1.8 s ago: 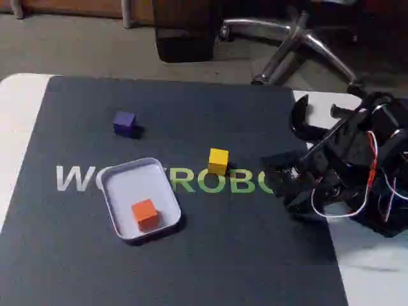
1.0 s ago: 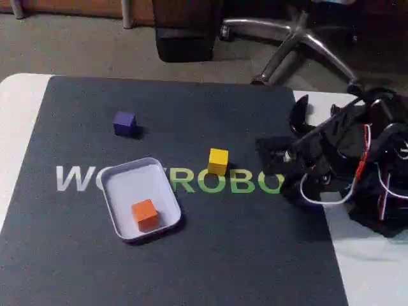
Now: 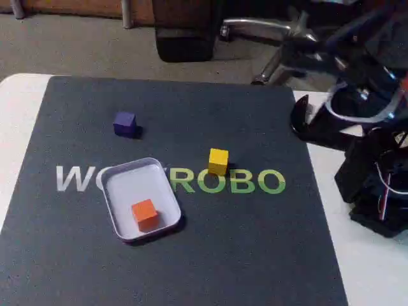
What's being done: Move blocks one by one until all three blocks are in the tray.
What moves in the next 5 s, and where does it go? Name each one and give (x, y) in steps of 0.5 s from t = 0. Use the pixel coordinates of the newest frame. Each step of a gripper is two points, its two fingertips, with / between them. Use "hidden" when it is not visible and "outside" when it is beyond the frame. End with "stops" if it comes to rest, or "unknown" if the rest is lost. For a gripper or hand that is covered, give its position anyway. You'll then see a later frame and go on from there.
yellow cube: (218, 162) (218, 162) (218, 162) (218, 162) (218, 162) (218, 162) (218, 162) (218, 162) (218, 162) (218, 160) (203, 158)
gripper: (309, 138)/(309, 138) (264, 138)/(264, 138) (237, 138)/(237, 138) (240, 147)/(240, 147) (217, 161)/(217, 161) (214, 153)/(214, 155) (229, 154)/(227, 169) (226, 148)/(222, 170) (219, 149)/(215, 171) (220, 156)/(217, 176) (201, 151)/(197, 163)

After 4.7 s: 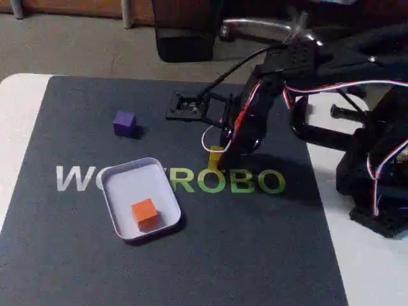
yellow cube: (218, 159) (192, 158) (167, 158) (141, 157) (140, 173) (138, 189) (138, 196) stops
purple cube: (125, 124) (125, 124) (125, 124) (125, 124) (125, 124) (125, 124) (125, 124) (125, 124) (125, 124) (133, 129) (142, 135)
gripper: (220, 156)/(218, 168) (181, 148)/(176, 159) (143, 154)/(137, 165) (144, 155)/(138, 168) (150, 153)/(141, 177) (162, 100)/(146, 116) (138, 100)/(121, 116) (134, 109)/(118, 125) (131, 114)/(115, 130) (127, 116)/(117, 126) (131, 119)/(123, 128)

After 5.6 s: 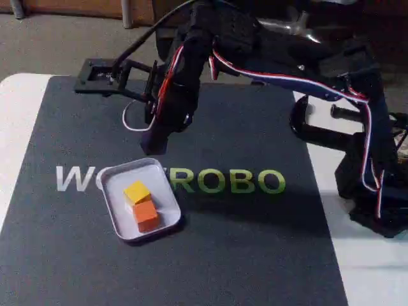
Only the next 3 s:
purple cube: (154, 143) (152, 171) (124, 179) stops
gripper: (153, 137)/(150, 150) (153, 136)/(148, 159) (175, 131)/(173, 157) (241, 111)/(248, 133) (288, 154)/(290, 158) (291, 199)/(292, 200) (286, 205)/(287, 208)

